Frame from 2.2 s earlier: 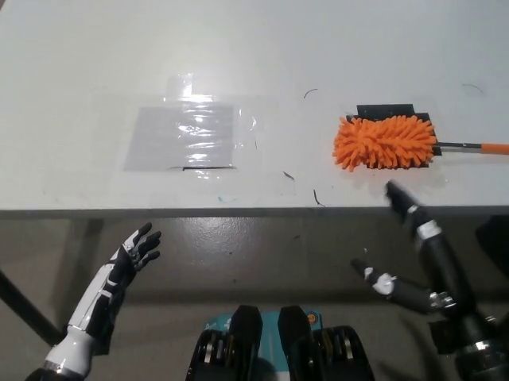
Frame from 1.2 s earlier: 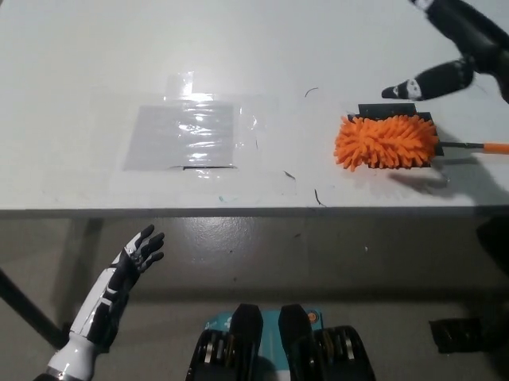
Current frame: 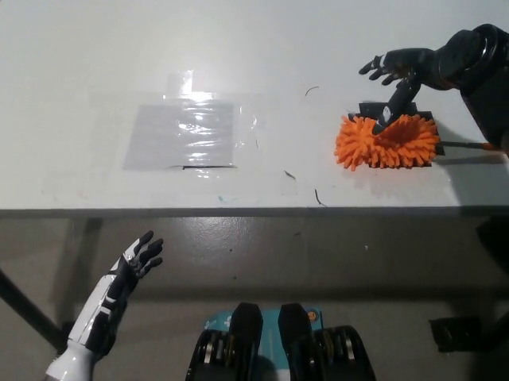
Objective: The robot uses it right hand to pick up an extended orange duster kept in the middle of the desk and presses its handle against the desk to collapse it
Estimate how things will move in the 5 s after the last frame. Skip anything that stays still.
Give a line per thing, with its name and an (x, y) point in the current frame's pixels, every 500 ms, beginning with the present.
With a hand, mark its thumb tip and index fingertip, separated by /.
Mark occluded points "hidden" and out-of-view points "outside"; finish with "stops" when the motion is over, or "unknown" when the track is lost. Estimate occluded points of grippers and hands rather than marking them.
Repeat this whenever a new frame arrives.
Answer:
orange duster with telescopic handle: (404, 144) (404, 144) (404, 144) (404, 144) (404, 144) (403, 146) (420, 146) (447, 79) (473, 7) (438, 2) (402, 5)
left robot hand: (152, 233)/(161, 240) (152, 232)/(162, 240) (151, 231)/(162, 239) (151, 229)/(161, 237) (151, 227)/(161, 235) (151, 229)/(162, 237) (151, 228)/(162, 236) (149, 228)/(160, 236) (149, 234)/(160, 242) (148, 242)/(159, 250) (148, 244)/(159, 252)
right robot hand: (375, 132)/(360, 72) (362, 145)/(346, 87) (376, 151)/(356, 96) (376, 161)/(355, 106) (370, 171)/(350, 117) (370, 161)/(367, 117) (382, 132)/(396, 96) (396, 107)/(410, 73) outside outside outside

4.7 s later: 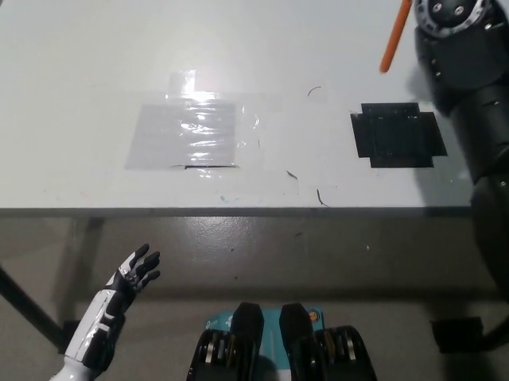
orange duster with telescopic handle: (412, 2) (399, 9) (395, 23) (393, 30) (397, 41) (408, 59) (418, 73) (414, 64) (399, 25) (372, 23) (359, 77)
left robot hand: (147, 245)/(158, 253) (148, 243)/(159, 251) (146, 241)/(157, 250) (145, 238)/(157, 246) (144, 235)/(156, 243) (143, 233)/(155, 241) (143, 233)/(155, 240) (143, 230)/(154, 238) (142, 230)/(154, 237) (142, 230)/(154, 237) (142, 233)/(154, 241)
right robot hand: outside outside outside (389, 0)/(420, 0) (383, 0)/(418, 0) (397, 10)/(433, 0) (409, 43)/(439, 33) (399, 36)/(429, 27) outside (336, 48)/(342, 12) (343, 84)/(342, 35)

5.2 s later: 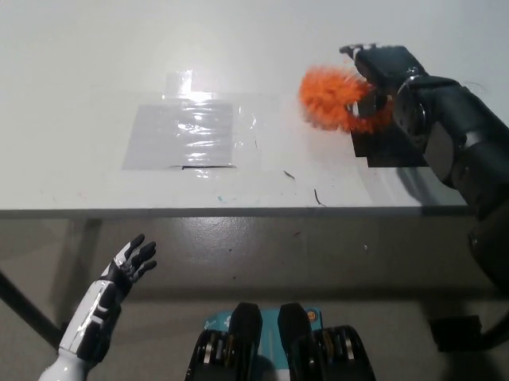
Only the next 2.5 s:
left robot hand: (143, 236)/(154, 244) (145, 237)/(156, 246) (148, 223)/(159, 231) (151, 204)/(162, 213) (153, 202)/(165, 211) (154, 202)/(166, 210)
right robot hand: (348, 109)/(341, 50) (350, 109)/(350, 42) outside (356, 13)/(406, 0) (342, 244)/(374, 141) (344, 283)/(394, 191)

